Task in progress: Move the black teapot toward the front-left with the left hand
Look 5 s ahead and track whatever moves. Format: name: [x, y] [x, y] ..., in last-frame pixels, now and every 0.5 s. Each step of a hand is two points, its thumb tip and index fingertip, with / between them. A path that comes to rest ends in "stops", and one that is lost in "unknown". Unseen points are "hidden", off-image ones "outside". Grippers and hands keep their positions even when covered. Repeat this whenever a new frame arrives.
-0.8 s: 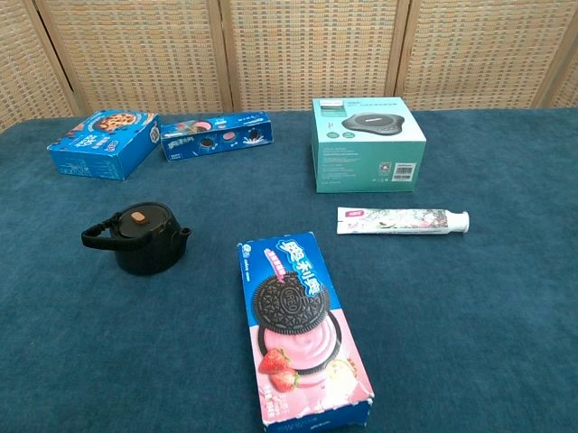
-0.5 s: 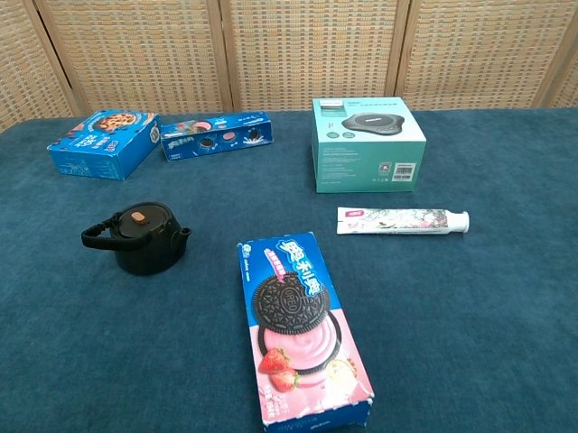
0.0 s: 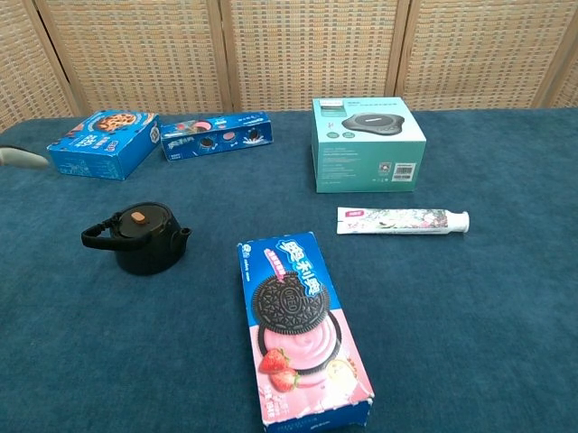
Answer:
black teapot: [144, 238] [144, 238] [144, 238] [144, 239] [145, 242] [148, 243] [148, 244] [131, 253] [99, 277] [72, 270] [76, 256]
left robot hand: [0, 257]/[48, 164] [51, 295]/[110, 214] [69, 307]/[126, 232] [81, 310]/[132, 241] [83, 315]/[118, 260] [82, 324]/[113, 281] [87, 326]/[107, 288] [91, 306]/[52, 254] [96, 292]/[29, 236] [91, 254]/[9, 214] [79, 192]/[8, 194]

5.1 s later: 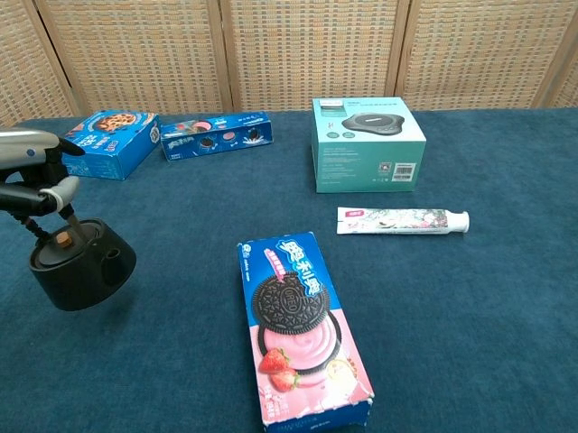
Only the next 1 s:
black teapot: [78, 253] [57, 251] [47, 251]
left robot hand: [76, 179]/[9, 190] [71, 173]/[3, 186] [66, 172]/[0, 185]

